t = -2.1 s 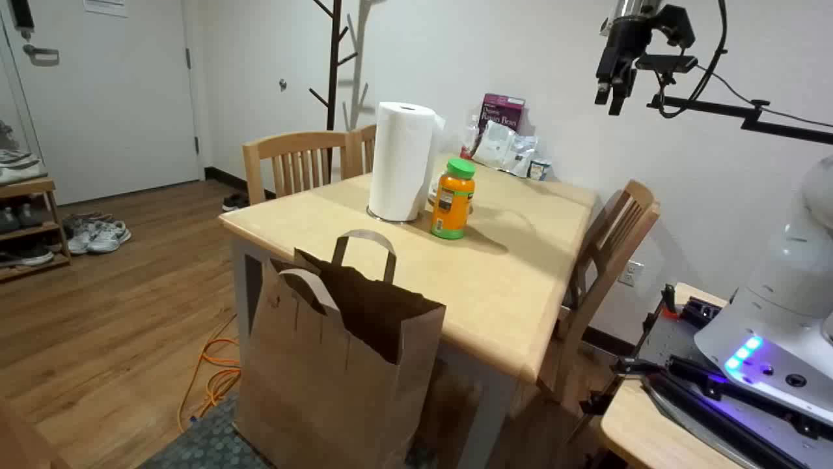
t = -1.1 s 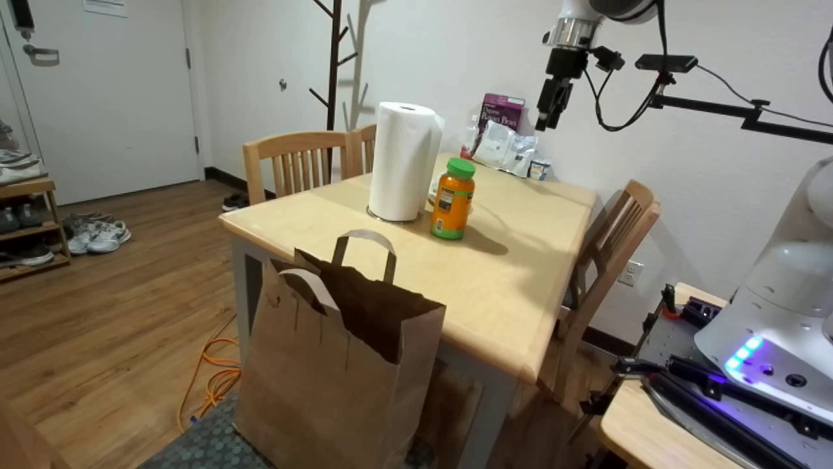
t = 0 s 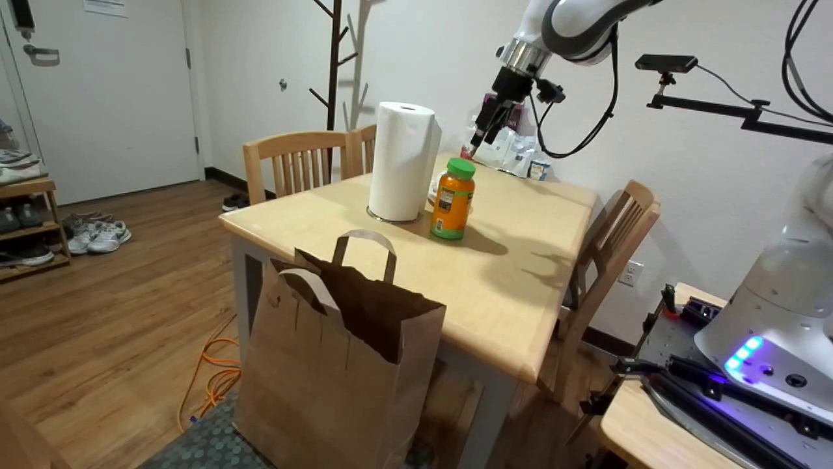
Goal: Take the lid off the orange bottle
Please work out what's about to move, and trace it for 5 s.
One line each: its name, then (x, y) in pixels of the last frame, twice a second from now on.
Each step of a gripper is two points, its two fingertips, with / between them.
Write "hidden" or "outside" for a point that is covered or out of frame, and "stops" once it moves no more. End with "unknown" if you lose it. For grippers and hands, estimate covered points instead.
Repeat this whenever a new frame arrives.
green bottle lid: (461, 168) (461, 168) (461, 168) (461, 168) (461, 164) (462, 154) (475, 150) (488, 149) (494, 179) (493, 209) (497, 205)
gripper: (487, 143)/(475, 146) (476, 157)/(460, 161) (474, 160)/(456, 164) (465, 165)/(448, 168) (459, 166)/(445, 168) (459, 152)/(444, 155) (463, 140)/(449, 143) (479, 153)/(469, 153) (490, 187)/(486, 191) (484, 209)/(480, 216) (483, 206)/(481, 213)

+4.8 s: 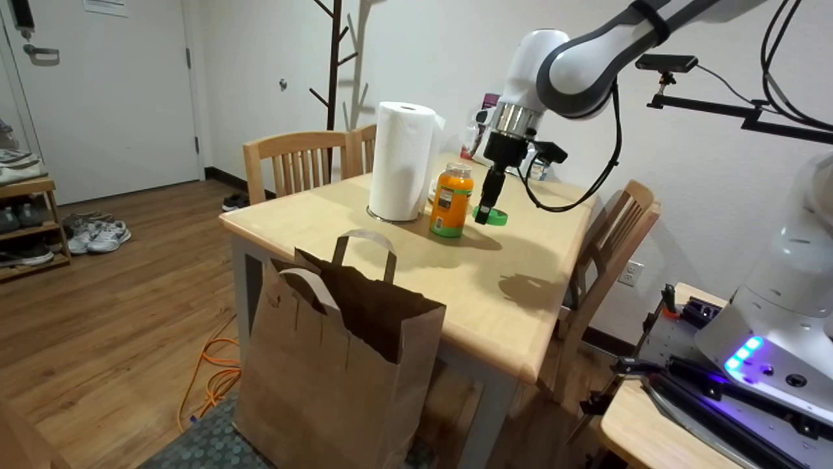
green bottle lid: (491, 216) (503, 191) (479, 197) (462, 218) (442, 226) (431, 231) (433, 243) (441, 253) (449, 264) stops
gripper: (481, 216)/(479, 223) (497, 191)/(494, 196) (468, 197)/(470, 202) (447, 222)/(454, 232) (434, 219)/(447, 235) (415, 229)/(431, 246) (423, 244)/(444, 258) (434, 252)/(457, 264) (436, 259)/(461, 272) (428, 247)/(456, 264) (411, 184)/(423, 203)

